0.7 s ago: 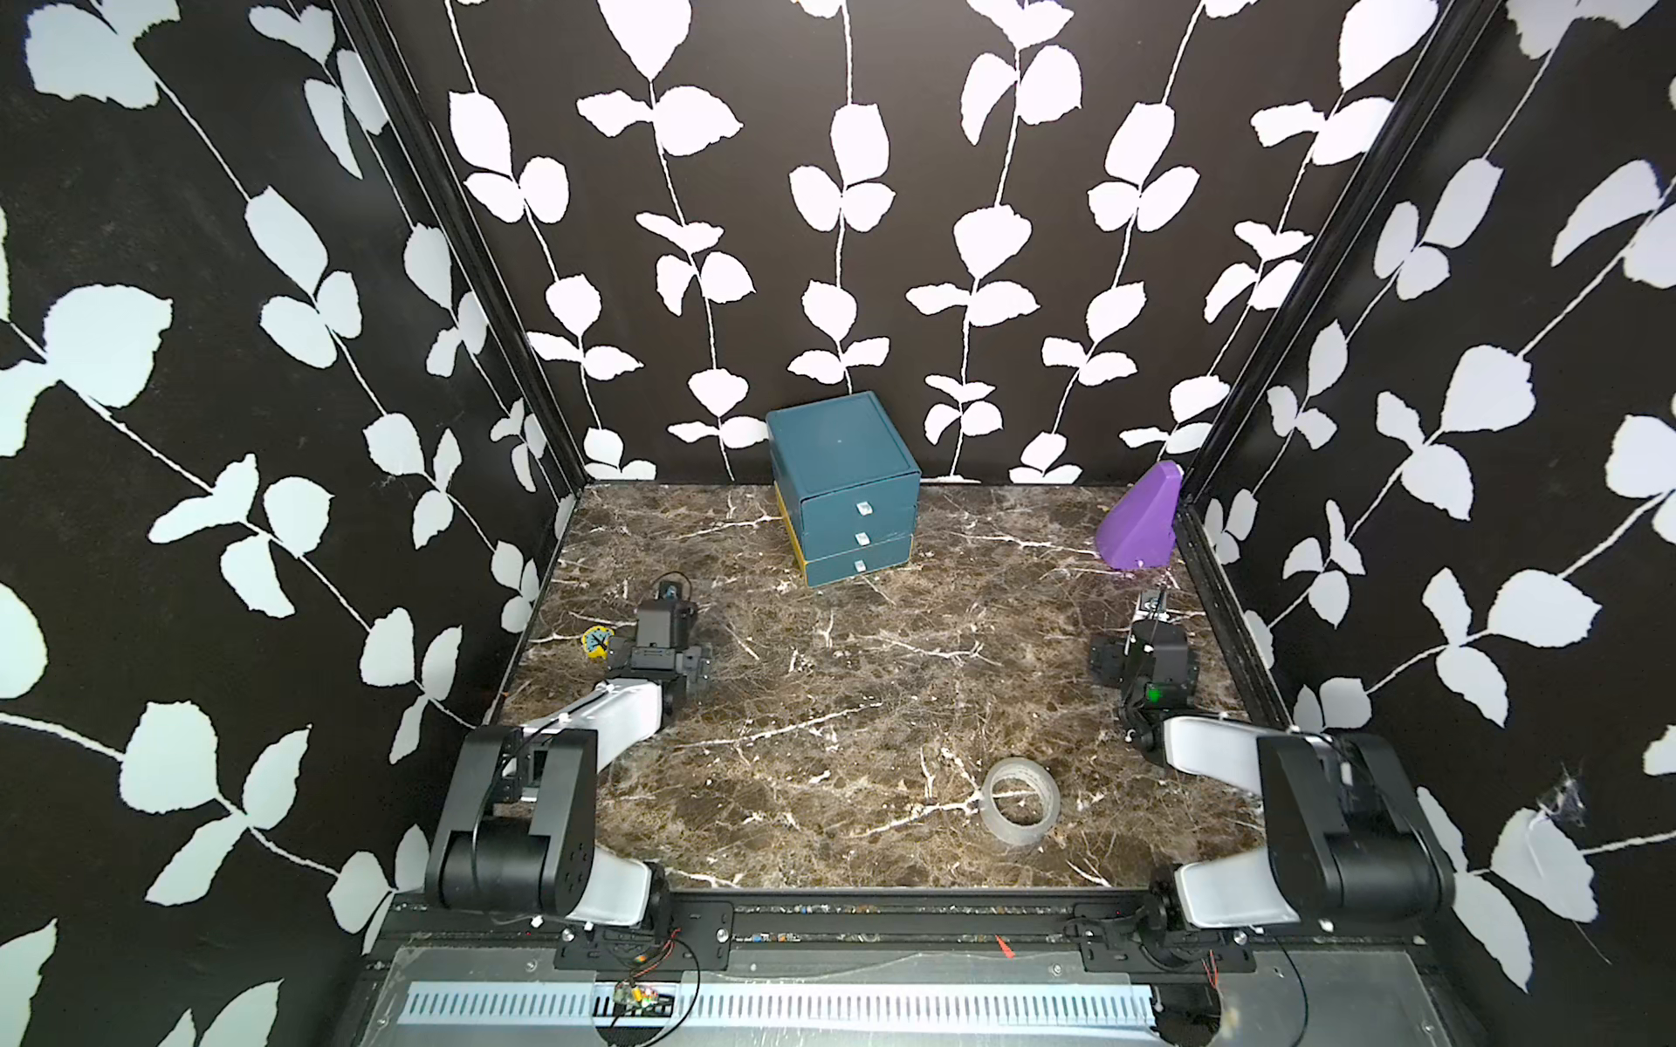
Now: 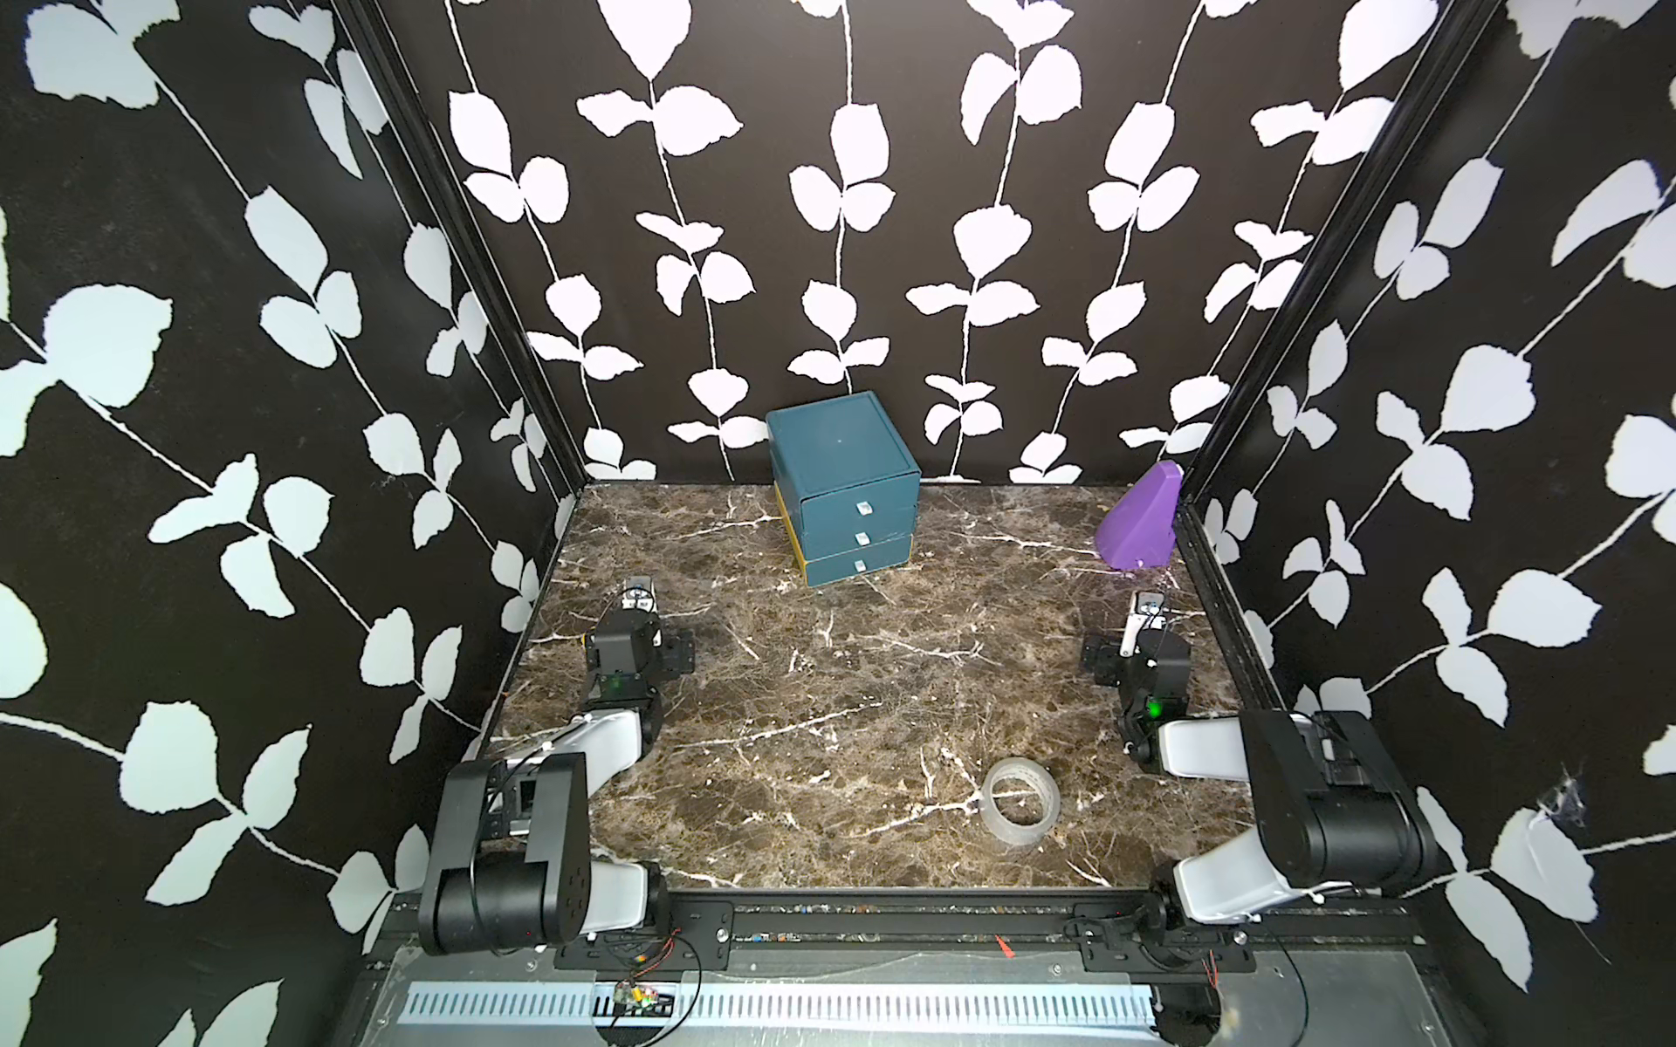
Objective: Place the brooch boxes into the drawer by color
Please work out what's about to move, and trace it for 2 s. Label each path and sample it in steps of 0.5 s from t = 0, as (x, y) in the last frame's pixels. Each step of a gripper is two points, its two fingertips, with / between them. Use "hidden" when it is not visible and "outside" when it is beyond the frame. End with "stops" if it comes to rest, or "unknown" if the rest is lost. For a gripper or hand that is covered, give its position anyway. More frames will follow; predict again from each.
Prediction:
robot's left gripper: (610, 633)/(675, 629) (602, 637)/(666, 629) (610, 634)/(671, 622) (652, 627)/(712, 628) (646, 624)/(707, 624)

